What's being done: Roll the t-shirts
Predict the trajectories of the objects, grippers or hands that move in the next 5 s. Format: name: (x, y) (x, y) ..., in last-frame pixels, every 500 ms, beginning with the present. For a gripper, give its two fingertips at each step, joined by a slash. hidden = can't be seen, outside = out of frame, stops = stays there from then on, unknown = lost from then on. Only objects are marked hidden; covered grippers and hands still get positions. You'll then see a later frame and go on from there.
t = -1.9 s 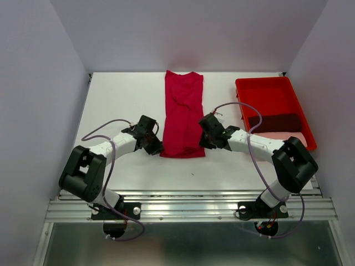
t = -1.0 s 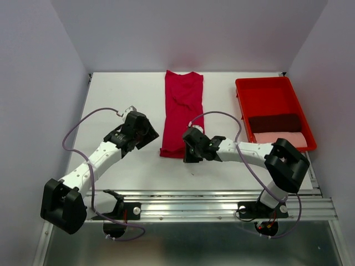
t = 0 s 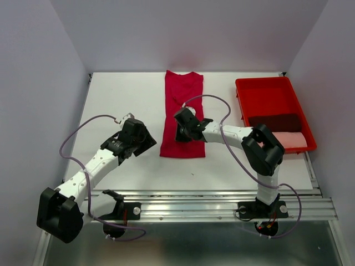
robot's left gripper: (146, 148)/(155, 142) (161, 147)/(161, 147) (164, 147)/(164, 147) (163, 148)/(163, 148) (161, 147)/(161, 147) (151, 151)/(164, 145) (154, 156)/(163, 151) (159, 155)/(164, 152) (162, 155)/(162, 155) stops
robot's right gripper: (175, 139)/(176, 139) (192, 139)/(192, 139) (198, 144)/(198, 144) (201, 145)/(201, 145) (206, 146)/(206, 146) (204, 151)/(216, 155) (202, 154)/(209, 158) (203, 156)/(205, 157) (204, 156)/(204, 156) stops

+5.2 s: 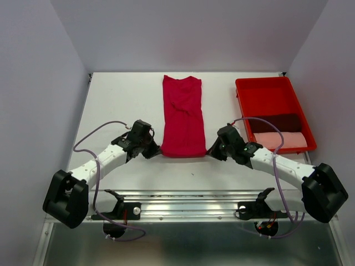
robot's left gripper: (162, 151)/(162, 151) (163, 147)/(163, 147) (161, 144)/(161, 144) (163, 139)/(163, 139) (156, 139)/(166, 133) (168, 130)/(168, 130) (170, 141)/(170, 141) (167, 133)/(167, 133) (166, 139)/(166, 139) (171, 132)/(171, 132) (171, 143)/(171, 143)
robot's right gripper: (207, 152)/(207, 152) (205, 145)/(205, 145) (205, 141)/(205, 141) (206, 137)/(206, 137) (204, 134)/(210, 136) (202, 135)/(202, 135) (199, 141)/(199, 141) (194, 134)/(194, 134) (188, 141)/(188, 141) (197, 130)/(197, 130) (201, 142)/(201, 142)

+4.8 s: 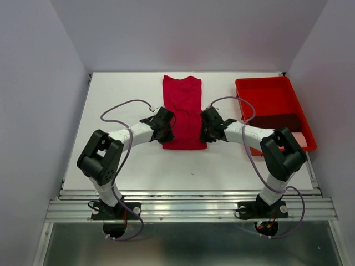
crimson t-shirt: (183, 115) (181, 124) (182, 127) (182, 128) (182, 128) (182, 128) (181, 126) (181, 122) stops
robot's left gripper: (171, 140)/(171, 140) (168, 153)/(168, 153) (163, 158)/(164, 157) (158, 167)/(165, 164) (162, 166)/(163, 165) (162, 164)/(162, 164) (161, 158)/(161, 158) (160, 147)/(160, 147) (160, 140)/(160, 140) (157, 138)/(162, 134) (166, 132)/(166, 132)
robot's right gripper: (201, 140)/(201, 140) (201, 151)/(201, 151) (205, 151)/(207, 152) (204, 161)/(212, 164) (204, 162)/(206, 163) (205, 162)/(205, 162) (204, 154)/(204, 154) (204, 146)/(204, 146) (203, 138)/(203, 138) (201, 131)/(209, 134) (200, 132)/(200, 132)

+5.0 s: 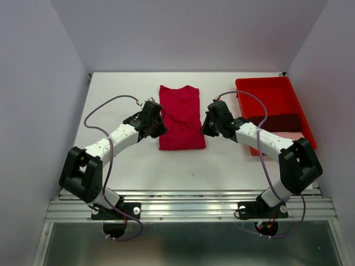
crimson t-shirt: (181, 120) (181, 120) (181, 120) (181, 120) (183, 130) (185, 132) stops
robot's left gripper: (165, 131)/(165, 131) (168, 138)/(168, 138) (166, 130)/(166, 130) (165, 143)/(165, 143) (160, 155)/(160, 155) (153, 159)/(164, 154) (157, 166)/(165, 161) (162, 164)/(164, 163) (163, 163)/(163, 163) (160, 164)/(166, 160) (162, 163)/(165, 161)
robot's right gripper: (200, 131)/(200, 131) (199, 139)/(199, 139) (201, 132)/(201, 132) (200, 141)/(200, 141) (202, 153)/(202, 153) (204, 149)/(213, 153) (205, 160)/(214, 165) (206, 161)/(208, 162) stops

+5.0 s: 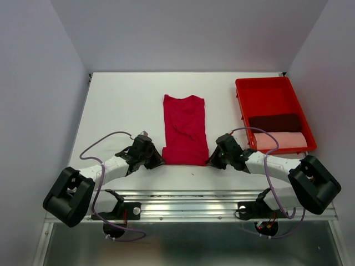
crimson t-shirt: (185, 132) (185, 131) (185, 129) (185, 125) (185, 122) (186, 119) (186, 118) stops
robot's left gripper: (163, 162)/(165, 161) (165, 158)/(165, 158) (167, 153)/(167, 153) (165, 145)/(165, 145) (165, 136)/(165, 136) (167, 129)/(167, 129) (168, 127)/(168, 127) (168, 128)/(168, 128) (164, 127)/(168, 125) (168, 118)/(170, 117) (175, 127)/(175, 127)
robot's right gripper: (206, 163)/(206, 163) (206, 161)/(206, 161) (206, 155)/(206, 155) (208, 145)/(208, 145) (207, 136)/(207, 136) (208, 130)/(209, 131) (205, 122)/(214, 126) (197, 132)/(197, 132) (199, 129)/(199, 129) (199, 127)/(199, 127) (197, 120)/(197, 120)

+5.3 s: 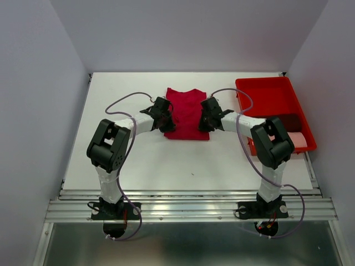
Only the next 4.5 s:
crimson t-shirt: (187, 116) (189, 124) (188, 133) (187, 137) stops
robot's left gripper: (175, 129)/(175, 129) (171, 139)/(171, 139) (170, 156)/(170, 156) (158, 158)/(171, 152) (161, 164)/(170, 159) (166, 163)/(169, 161) stops
robot's right gripper: (200, 128)/(200, 128) (202, 138)/(202, 138) (203, 150)/(203, 150) (203, 145)/(210, 147) (206, 156)/(214, 162) (206, 160)/(210, 163) (206, 159)/(210, 162) (207, 161)/(210, 164) (206, 162)/(211, 165) (207, 165)/(211, 168)

